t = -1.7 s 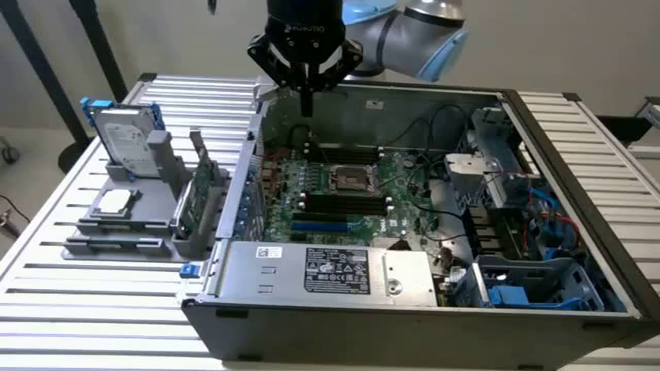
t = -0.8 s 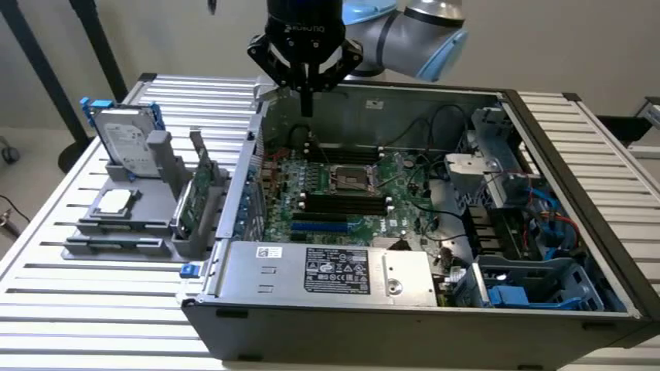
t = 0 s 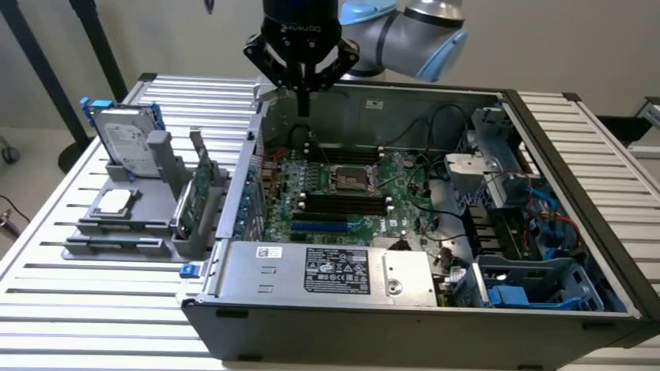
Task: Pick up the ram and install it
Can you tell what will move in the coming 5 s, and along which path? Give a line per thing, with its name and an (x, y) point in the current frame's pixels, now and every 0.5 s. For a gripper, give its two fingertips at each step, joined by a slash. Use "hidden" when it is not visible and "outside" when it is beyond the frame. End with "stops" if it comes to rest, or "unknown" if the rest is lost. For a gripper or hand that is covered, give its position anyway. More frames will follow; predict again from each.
gripper: (304, 112)/(303, 112) (286, 112)/(286, 112) (269, 112)/(268, 112) (251, 113)/(251, 113) (234, 115)/(233, 115) (217, 116)/(216, 116) (200, 117)/(199, 117) (183, 118)/(182, 118) (166, 120)/(165, 120) (149, 121)/(149, 121) (132, 124)/(132, 124)

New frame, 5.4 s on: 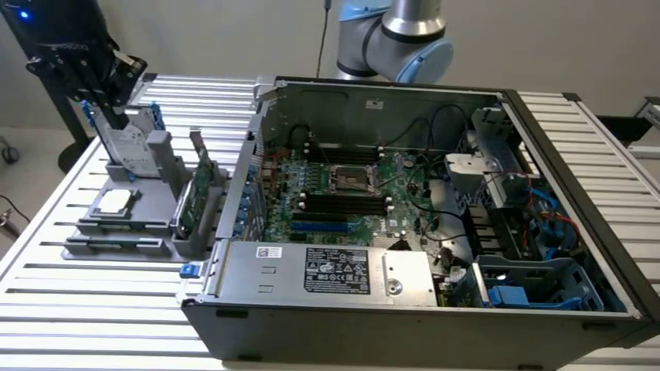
gripper: (120, 126)/(120, 126) (113, 131)/(112, 130) (106, 137)/(106, 137) (100, 141)/(100, 141) (94, 145)/(94, 145) (90, 148)/(90, 148) (87, 151)/(86, 150) stops

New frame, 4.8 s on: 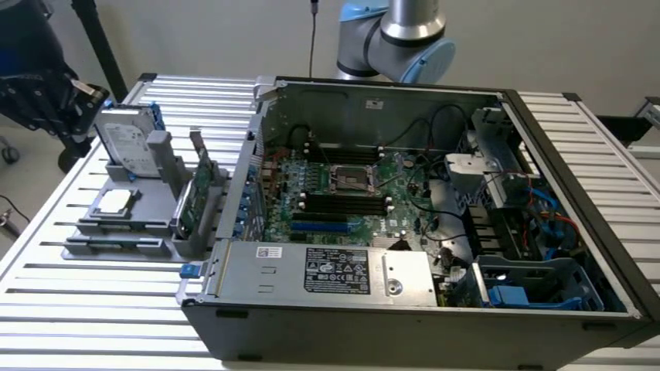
gripper: (84, 152)/(83, 152) (84, 152)/(83, 152) (83, 153)/(82, 153) (82, 154)/(82, 154) (82, 156)/(81, 156) (82, 157)/(81, 157) (81, 159)/(81, 159) (81, 160)/(81, 160) stops

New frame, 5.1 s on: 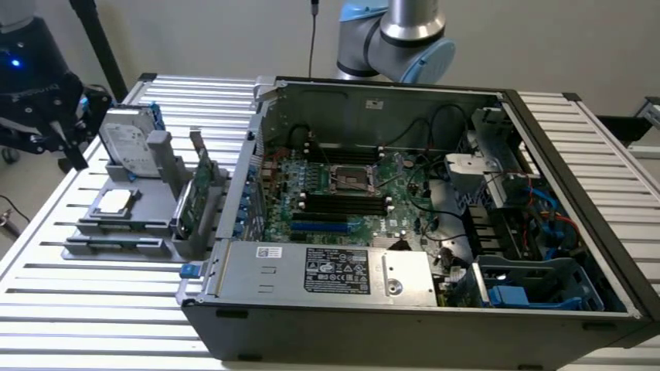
gripper: (82, 165)/(81, 165) (82, 167)/(81, 167) (82, 168)/(82, 169) (82, 170)/(82, 170) (83, 171)/(82, 172) (83, 173)/(83, 173) (83, 174)/(83, 175) (84, 176)/(84, 176) (88, 177)/(88, 178) stops

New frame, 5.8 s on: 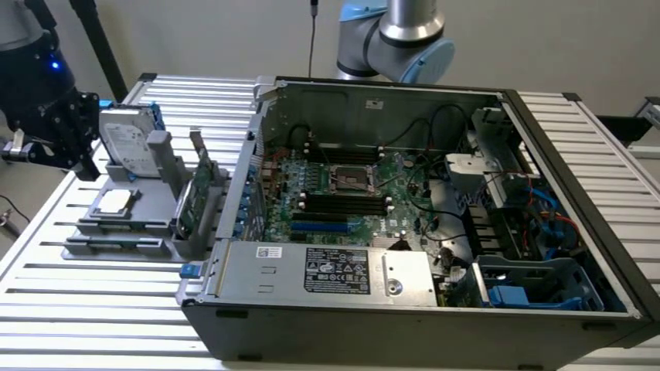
gripper: (91, 178)/(91, 178) (91, 178)/(91, 178) (91, 178)/(91, 178) (90, 178)/(90, 178) (87, 180)/(87, 181) (87, 183)/(86, 183) (92, 183)/(83, 194) (95, 188)/(82, 205) (96, 195)/(83, 212) (99, 199)/(86, 217) (102, 204)/(89, 222)

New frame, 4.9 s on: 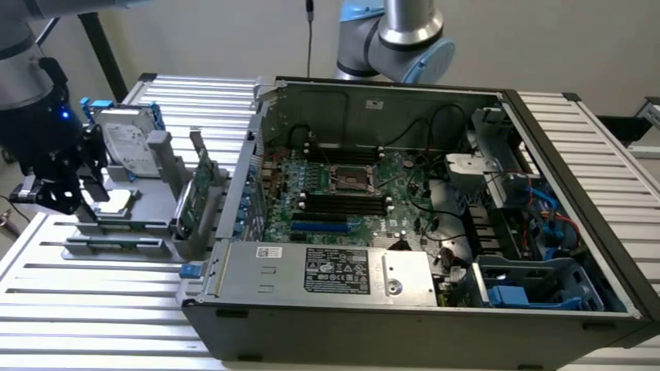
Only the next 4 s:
gripper: (101, 203)/(89, 221) (104, 207)/(92, 225) (106, 211)/(95, 229) (109, 216)/(97, 233) (111, 220)/(100, 237) (113, 224)/(103, 241) (116, 228)/(105, 245) (118, 231)/(108, 249) (118, 235)/(108, 253)

